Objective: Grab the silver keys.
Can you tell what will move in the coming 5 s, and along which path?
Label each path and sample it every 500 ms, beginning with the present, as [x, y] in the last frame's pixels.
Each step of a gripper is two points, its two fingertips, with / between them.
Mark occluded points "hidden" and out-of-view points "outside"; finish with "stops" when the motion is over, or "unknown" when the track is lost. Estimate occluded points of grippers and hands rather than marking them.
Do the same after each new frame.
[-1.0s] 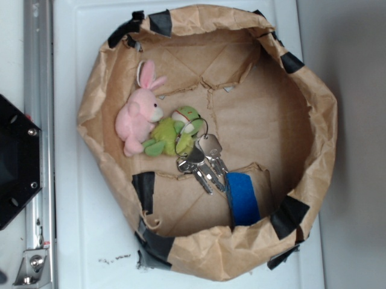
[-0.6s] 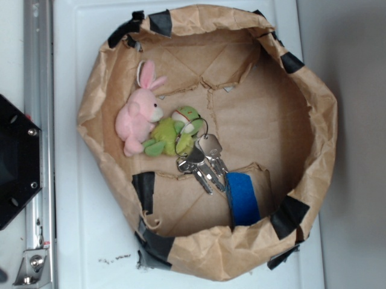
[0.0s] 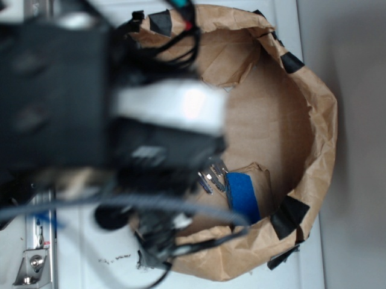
green plush toy: hidden [173, 133] [173, 133] [173, 133] [173, 133] [174, 133] [177, 135] [182, 135] [192, 135] [193, 136] [186, 141]
black robot gripper: [172, 196]/[154, 114] [206, 163]/[192, 105] [198, 154]/[185, 109] [196, 153]/[184, 110] [196, 156]/[184, 112] [197, 158]/[184, 116] [200, 161]/[189, 123] [205, 162]/[195, 130] [212, 154]/[206, 134] [212, 150]/[207, 137] [215, 152]/[211, 140]

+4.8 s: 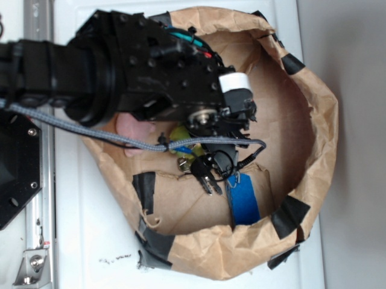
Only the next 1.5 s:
silver keys on a ring: [202, 164] [203, 164] [207, 159] [217, 146]
green plush toy: [193, 137] [175, 147] [164, 152] [165, 150]
black robot gripper: [213, 151]/[209, 138] [218, 155]/[214, 143] [222, 153]/[218, 140] [225, 141]/[221, 128]

